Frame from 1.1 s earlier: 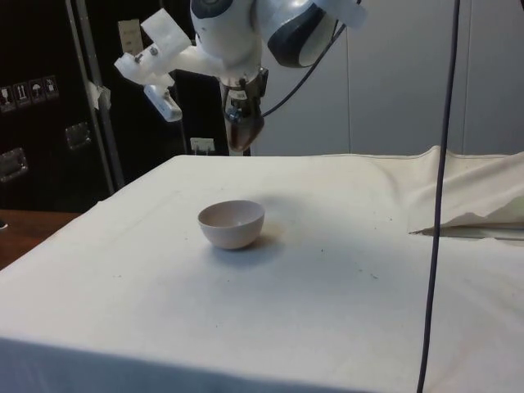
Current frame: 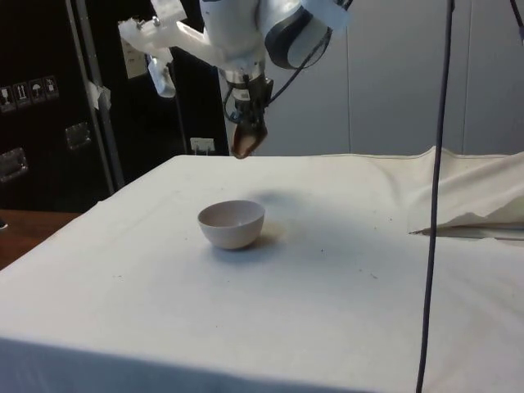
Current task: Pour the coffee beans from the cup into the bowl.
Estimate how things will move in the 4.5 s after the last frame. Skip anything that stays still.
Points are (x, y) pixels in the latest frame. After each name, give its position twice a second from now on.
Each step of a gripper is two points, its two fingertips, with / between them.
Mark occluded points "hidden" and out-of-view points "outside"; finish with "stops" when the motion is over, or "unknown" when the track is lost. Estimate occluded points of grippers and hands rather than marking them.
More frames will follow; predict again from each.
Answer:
small brown cup: (249, 140) (249, 144) (249, 153) (249, 159) (249, 161) (249, 167) (249, 175) (248, 181) (249, 185) (251, 188)
black robot gripper: (251, 136)/(258, 132) (253, 140)/(260, 136) (255, 148)/(262, 144) (256, 154)/(263, 151) (257, 156)/(264, 154) (258, 163)/(265, 160) (258, 171)/(265, 169) (258, 178)/(265, 175) (252, 177)/(270, 171) (246, 176)/(275, 165)

